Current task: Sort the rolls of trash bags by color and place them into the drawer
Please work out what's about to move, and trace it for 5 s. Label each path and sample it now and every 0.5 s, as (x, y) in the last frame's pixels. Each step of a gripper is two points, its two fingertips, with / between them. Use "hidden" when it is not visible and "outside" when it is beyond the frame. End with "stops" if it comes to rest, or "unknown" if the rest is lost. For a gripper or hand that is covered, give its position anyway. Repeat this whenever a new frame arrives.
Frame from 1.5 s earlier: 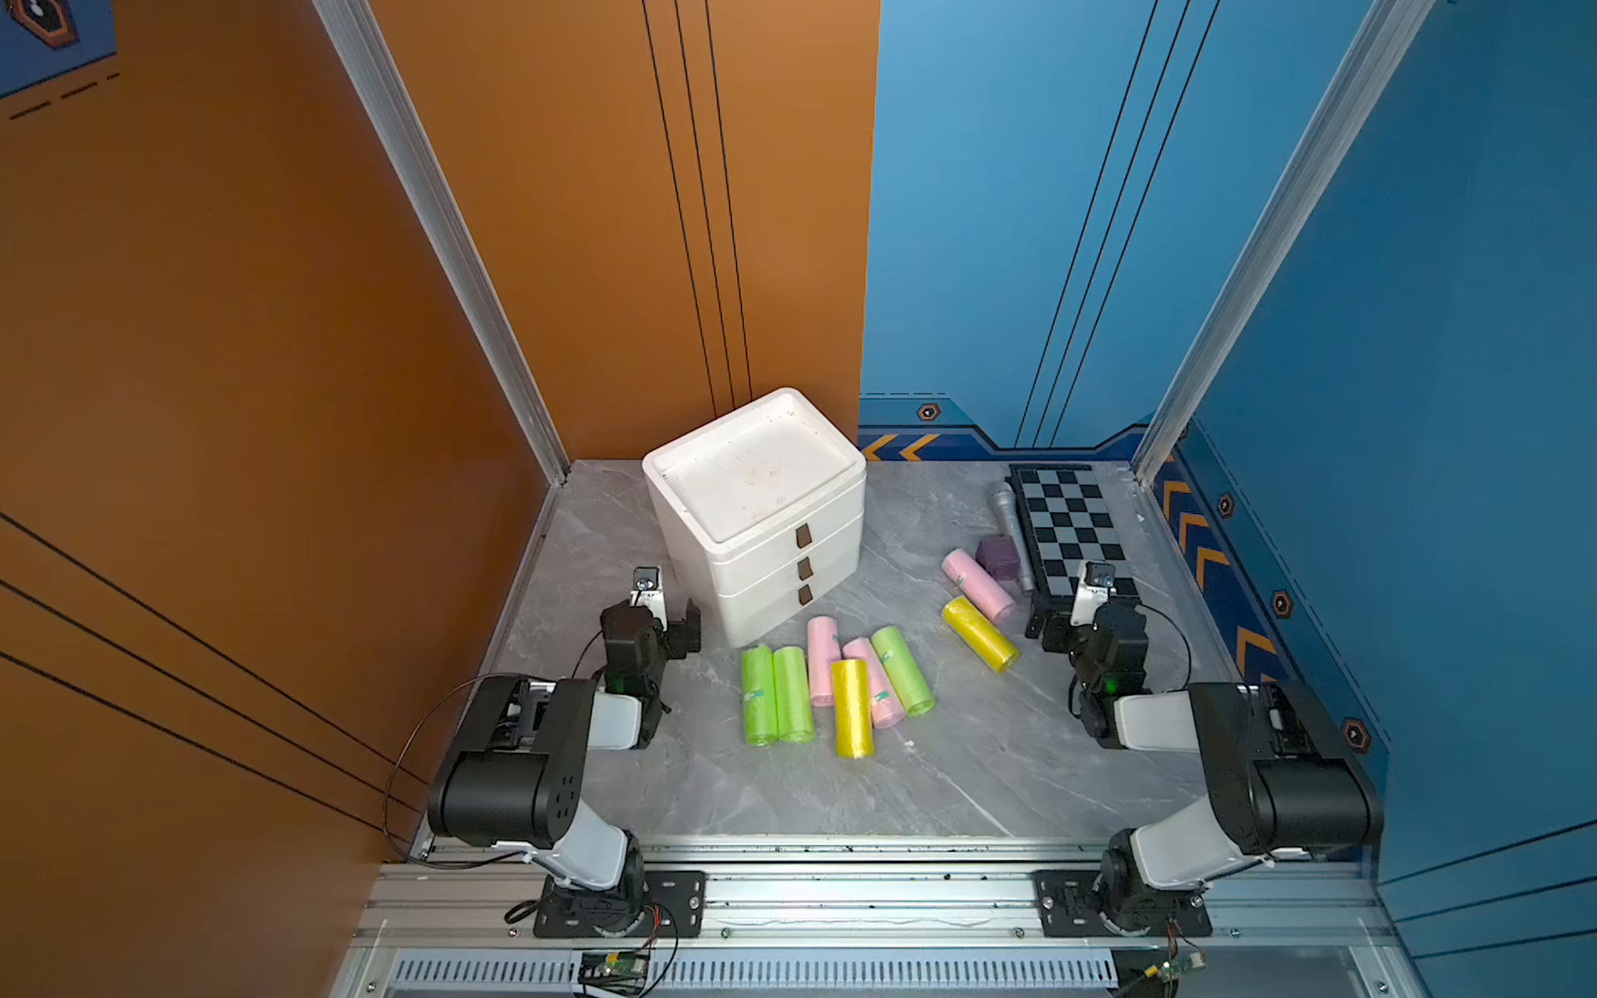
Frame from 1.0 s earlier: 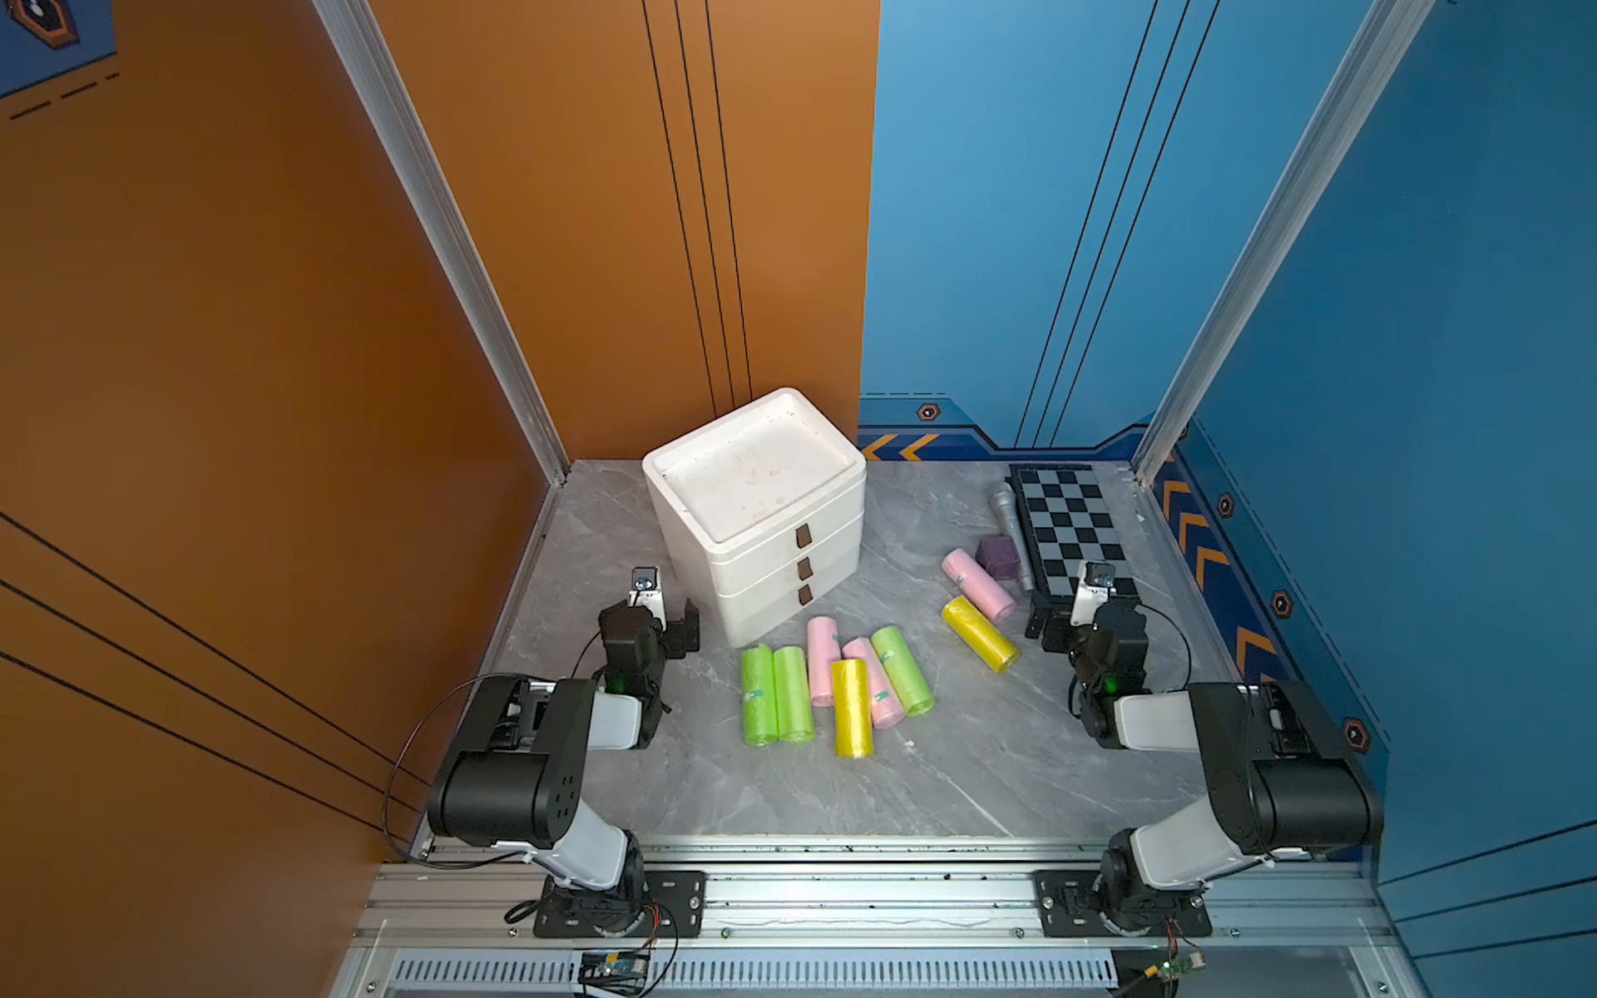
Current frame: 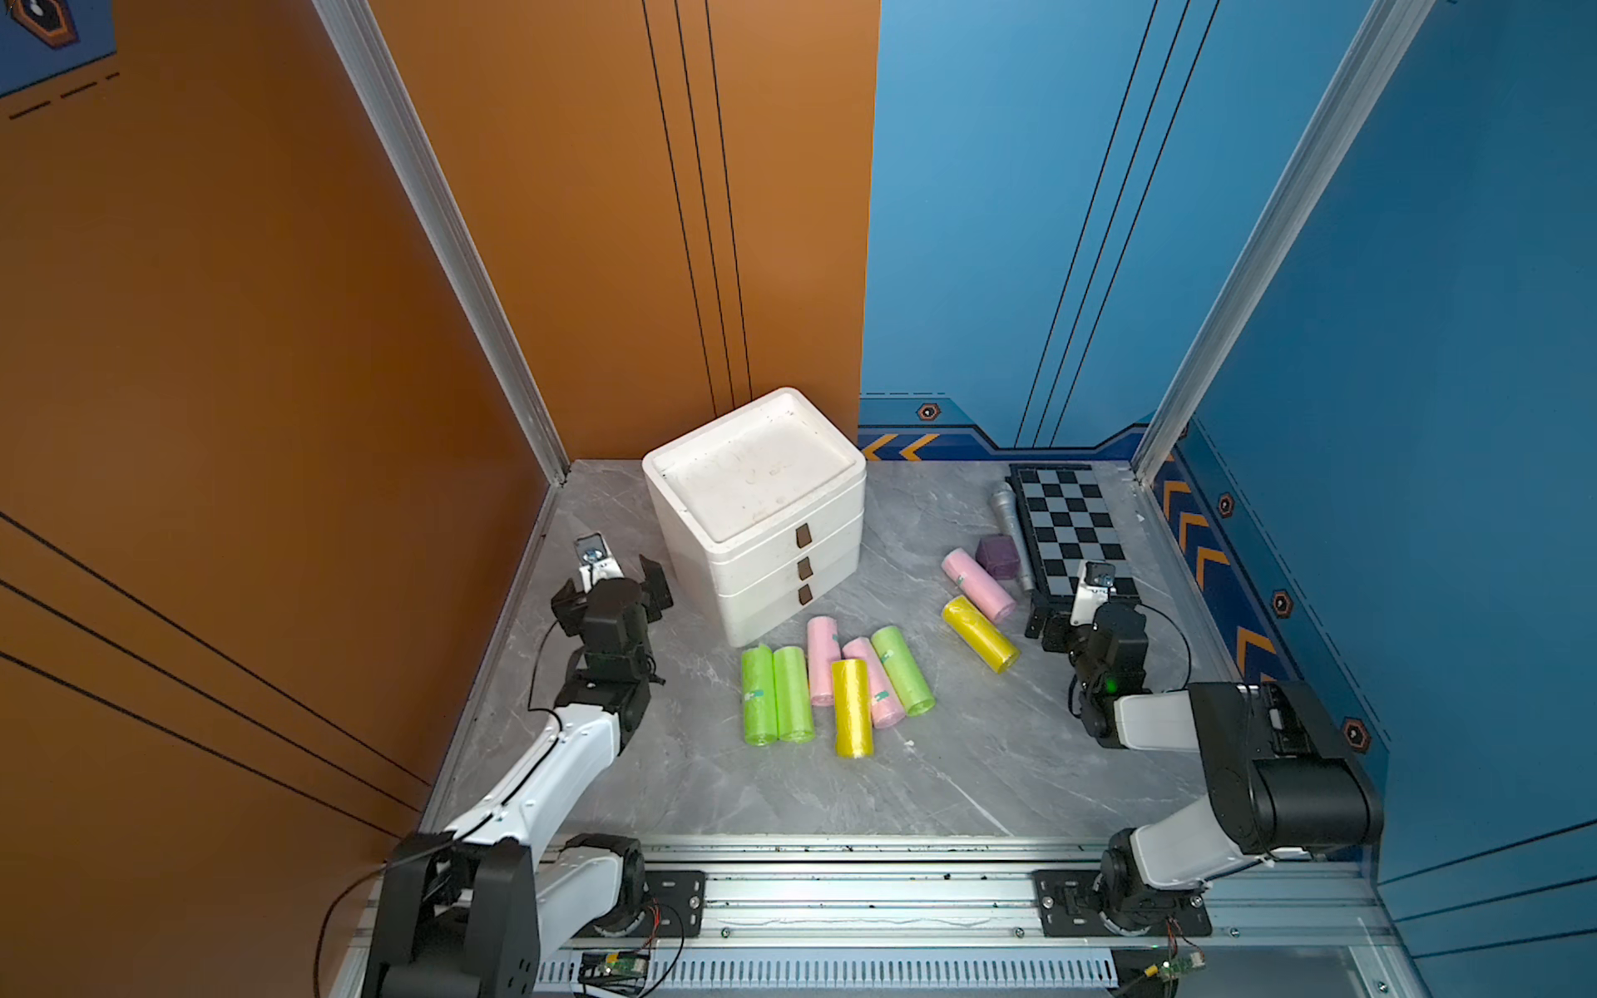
robot's left gripper: (574, 581)/(638, 560) (550, 493)/(618, 458) (624, 485)/(667, 453) (665, 446)/(667, 444) (675, 454)/(675, 454) (695, 448)/(695, 448) (681, 463)/(681, 463) (682, 472)/(682, 472) (683, 472)/(683, 472) (693, 477)/(693, 477) (703, 479)/(703, 479)
robot's right gripper: (1034, 594)/(1094, 599) (1034, 594)/(1094, 599) (1034, 594)/(1094, 599) (1034, 594)/(1094, 599) (1034, 594)/(1094, 599) (1034, 594)/(1094, 599) (1034, 594)/(1094, 599) (1034, 594)/(1094, 599) (1040, 543)/(1102, 549) (942, 509)/(988, 523) (928, 532)/(966, 548)

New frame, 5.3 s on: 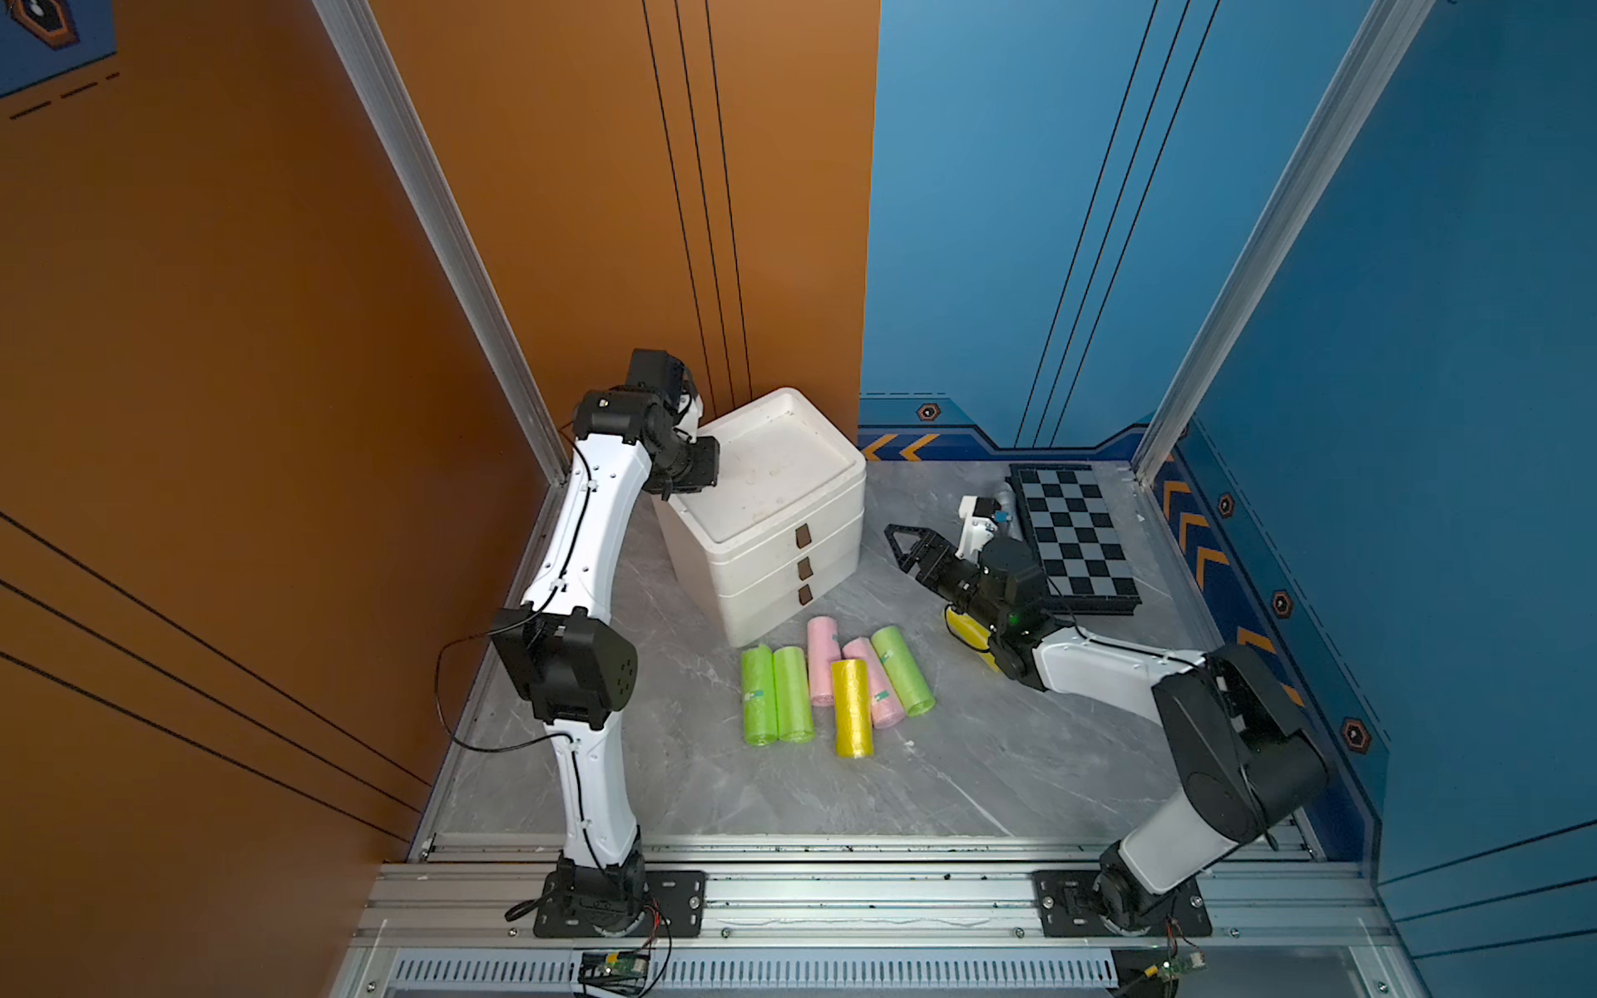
robot's right gripper: (887, 529)/(911, 546) (811, 519)/(830, 532) (799, 527)/(816, 539) (792, 530)/(809, 543) (792, 524)/(805, 536) (791, 525)/(798, 536) (794, 528)/(797, 534) (799, 533)/(800, 535) (806, 531)/(806, 531) (819, 540)/(820, 540) (846, 559)/(846, 559)

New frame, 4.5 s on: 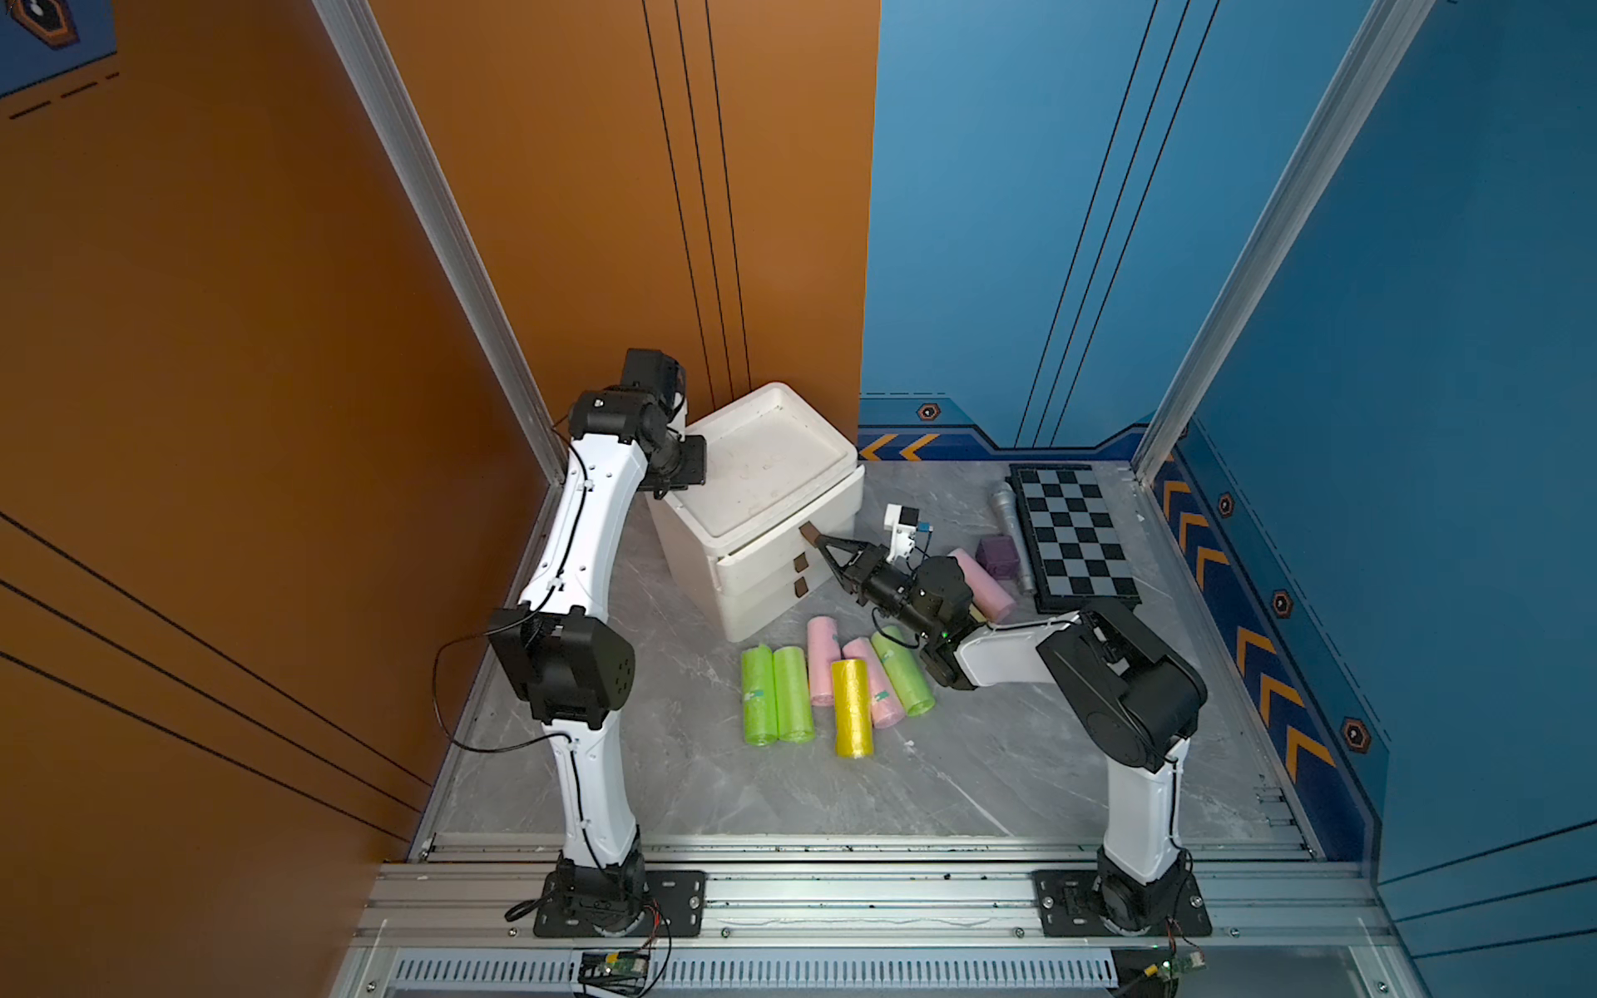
white drawer with brown tab: (774, 509) (786, 521) (798, 534) (808, 544) stops
yellow trash bag roll: (853, 709) (853, 709) (853, 709) (853, 709) (853, 709) (853, 709) (853, 709) (856, 709) (863, 691) (856, 579) (838, 520)
robot's right gripper: (819, 540)/(820, 540) (846, 559)/(846, 559) (863, 576)/(863, 577) (868, 596)/(879, 602) (871, 638)/(916, 639) (840, 698)/(886, 684) (832, 712)/(875, 698) (839, 709)/(867, 700) (852, 687)/(878, 683) (886, 561)/(899, 574) (843, 499)/(852, 519)

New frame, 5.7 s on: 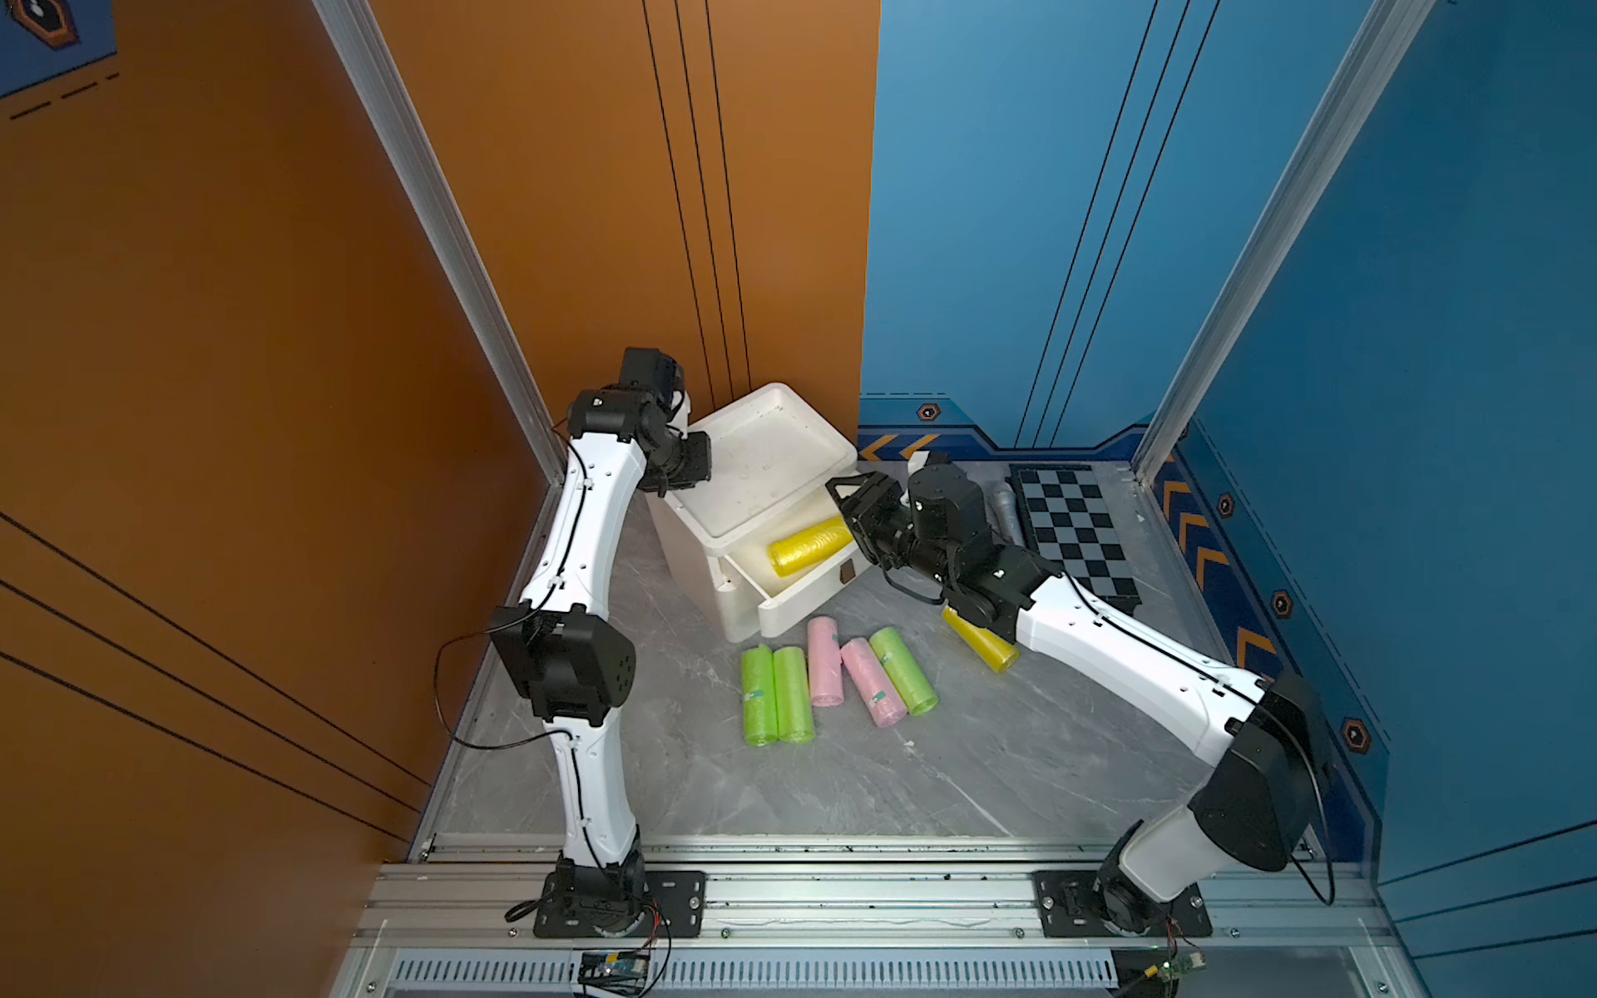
yellow trash bag roll: (978, 634) (978, 634) (978, 634) (978, 634) (976, 636) (968, 611) (876, 546) (841, 509) (843, 514) (814, 529) (806, 529)
robot's right gripper: (831, 482)/(846, 510) (946, 554)/(991, 553) (960, 613)/(1002, 600) (955, 630)/(994, 618) (958, 645)/(989, 637) (950, 611)/(976, 614) (863, 532)/(874, 553) (827, 498)/(834, 521) (828, 500)/(835, 524) stops

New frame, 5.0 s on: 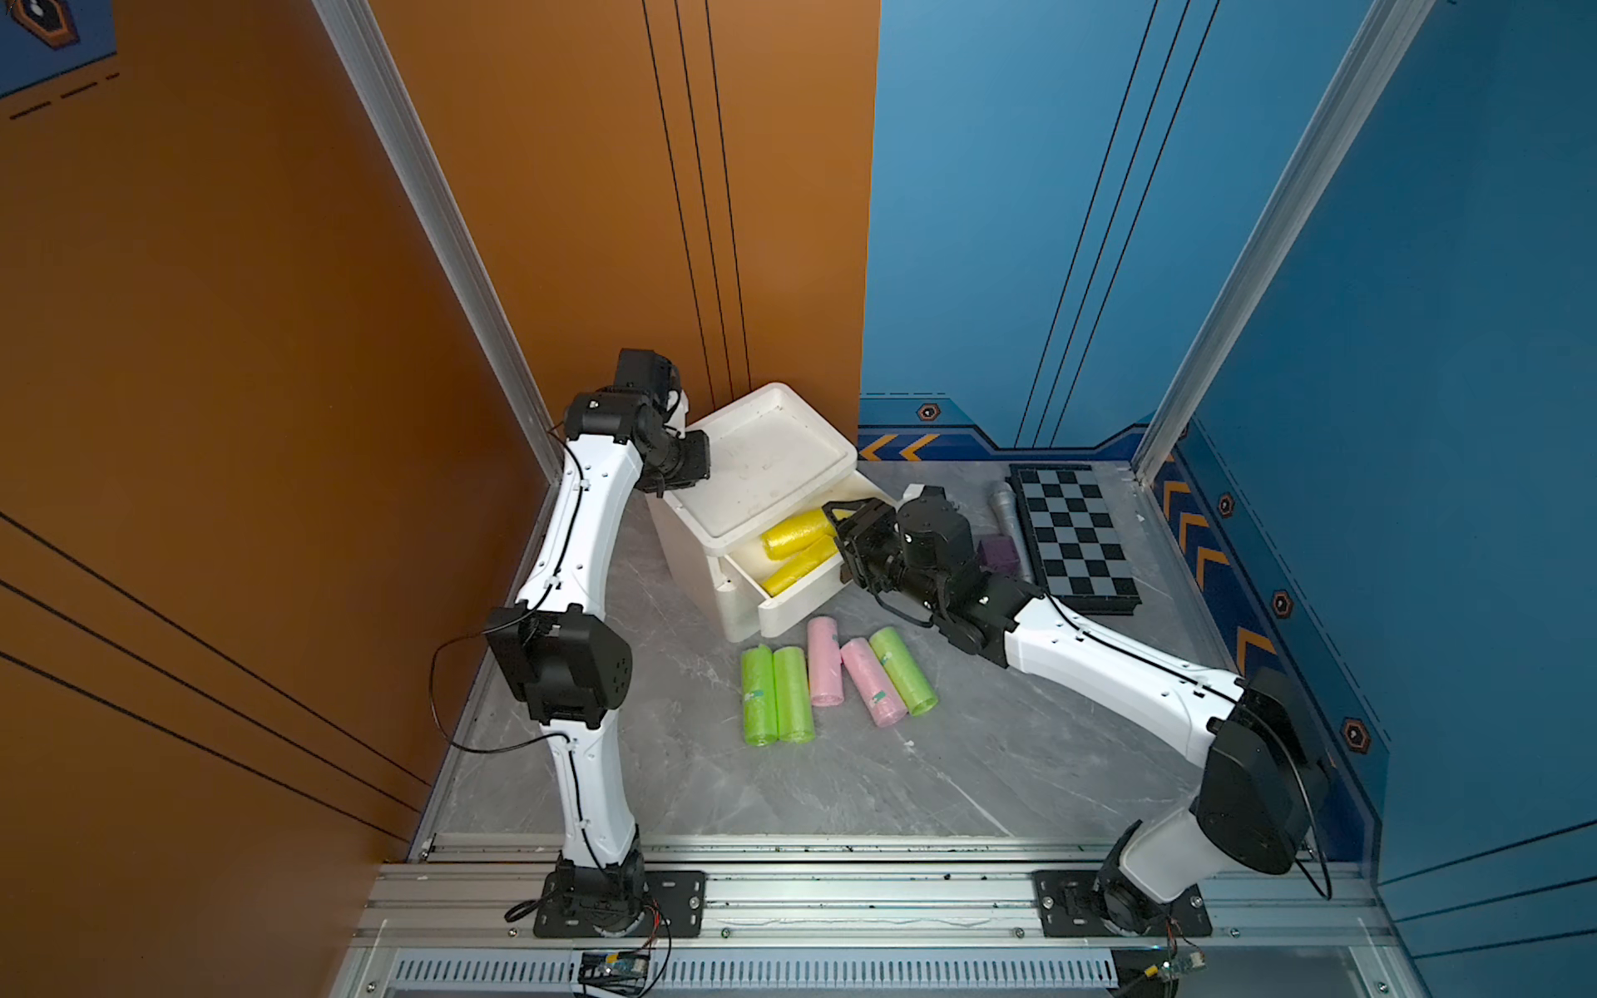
white drawer with brown tab: (808, 544) (808, 544) (806, 542) (801, 536) (786, 526) (786, 526) (786, 526) (786, 526) (786, 526) (784, 524) (774, 516)
yellow trash bag roll: (803, 564) (801, 564) (801, 562) (801, 556) (781, 544) (781, 544) (781, 544) (781, 544) (781, 544) (779, 542) (771, 531)
robot's left gripper: (697, 478)/(697, 478) (697, 478)/(697, 478) (698, 478)/(698, 478) (706, 478)/(706, 478) (706, 477)/(706, 477) (680, 461)/(689, 460) (662, 445)/(677, 445) (656, 448)/(666, 449) (635, 422)/(643, 423) (638, 433)/(647, 433) (653, 428)/(663, 428)
robot's right gripper: (826, 506)/(837, 534) (881, 539)/(881, 539) (876, 572)/(876, 573) (850, 569)/(851, 569) (821, 567)/(821, 568) (822, 564)/(822, 564) (824, 562)/(824, 562) (825, 561)/(825, 562) (822, 562)/(823, 563) (819, 562)/(820, 563) (807, 554)/(808, 554)

